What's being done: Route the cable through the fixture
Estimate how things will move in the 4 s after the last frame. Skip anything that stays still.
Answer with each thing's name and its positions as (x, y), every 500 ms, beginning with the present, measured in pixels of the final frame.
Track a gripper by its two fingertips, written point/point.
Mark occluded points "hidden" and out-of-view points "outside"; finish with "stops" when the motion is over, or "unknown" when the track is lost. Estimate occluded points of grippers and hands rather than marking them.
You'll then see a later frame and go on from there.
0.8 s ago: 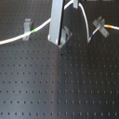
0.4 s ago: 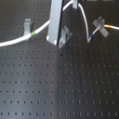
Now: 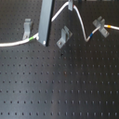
white cable with colored bands: (60, 11) (59, 13) (59, 15) (60, 17) (61, 18) (61, 20) (61, 22) (61, 24) (61, 26)
robot gripper: (70, 10)/(72, 8) (67, 14)/(69, 12) (66, 18)/(67, 16) (64, 22)/(65, 20) (62, 24)/(63, 22) (61, 24)/(62, 22) (60, 25)/(61, 23) (60, 27)/(62, 25) (61, 30)/(62, 27)

